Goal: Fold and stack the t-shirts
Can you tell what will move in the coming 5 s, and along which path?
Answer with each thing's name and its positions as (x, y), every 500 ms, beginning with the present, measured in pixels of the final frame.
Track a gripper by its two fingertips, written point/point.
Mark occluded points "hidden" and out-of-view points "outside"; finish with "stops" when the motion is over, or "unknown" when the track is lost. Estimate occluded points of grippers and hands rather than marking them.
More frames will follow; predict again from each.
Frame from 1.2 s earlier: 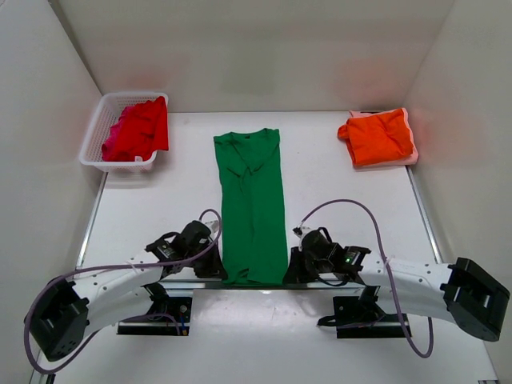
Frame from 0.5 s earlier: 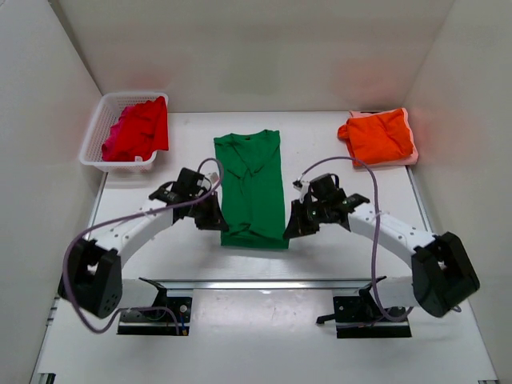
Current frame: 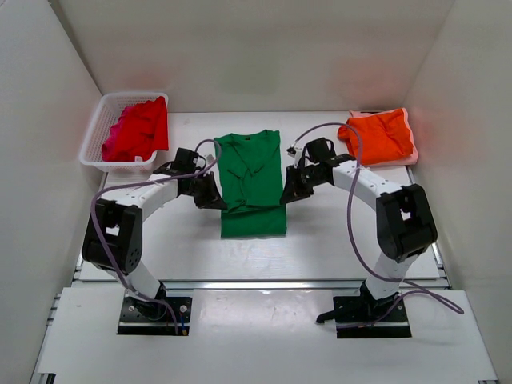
green t-shirt: (250, 183) (250, 179) (250, 178) (250, 178) (251, 179) (252, 188) (253, 211) (254, 199) (254, 192) stops
robot's left gripper: (225, 207)/(225, 207) (225, 187)/(226, 186) (210, 167)/(215, 163) (214, 231)/(222, 227) (218, 224)/(227, 219) (223, 228)/(223, 228) (219, 255)/(219, 255) (218, 205)/(218, 205) (224, 168)/(225, 168) (203, 163)/(207, 160) (232, 176)/(234, 174)
robot's right gripper: (281, 202)/(283, 202) (277, 185)/(279, 185) (287, 164)/(301, 165) (279, 224)/(296, 227) (275, 218)/(288, 223) (276, 231)/(277, 232) (284, 257)/(286, 257) (285, 205)/(287, 205) (283, 167)/(287, 169) (290, 173)/(308, 178) (264, 179)/(285, 182)

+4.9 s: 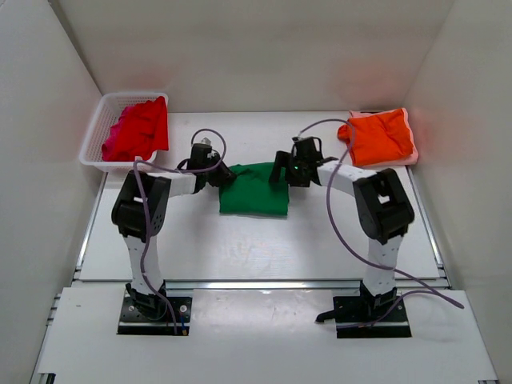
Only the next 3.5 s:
green t-shirt: (254, 190) (251, 190) (313, 142) (359, 119) (369, 118) (380, 124) (380, 128) (379, 129)
robot's left gripper: (231, 177)/(233, 176) (230, 178)/(233, 176) (217, 188)/(219, 186) (215, 185)/(217, 183) (217, 190)/(219, 187) (219, 191)/(221, 188) (219, 197)/(224, 192) (198, 206)/(218, 198)
robot's right gripper: (269, 181)/(290, 184) (269, 184)/(272, 184) (325, 137)/(328, 136) (380, 101)/(384, 100) (376, 108)/(379, 106) (395, 110)/(398, 109) (373, 125)/(396, 117) (393, 97)/(433, 96)

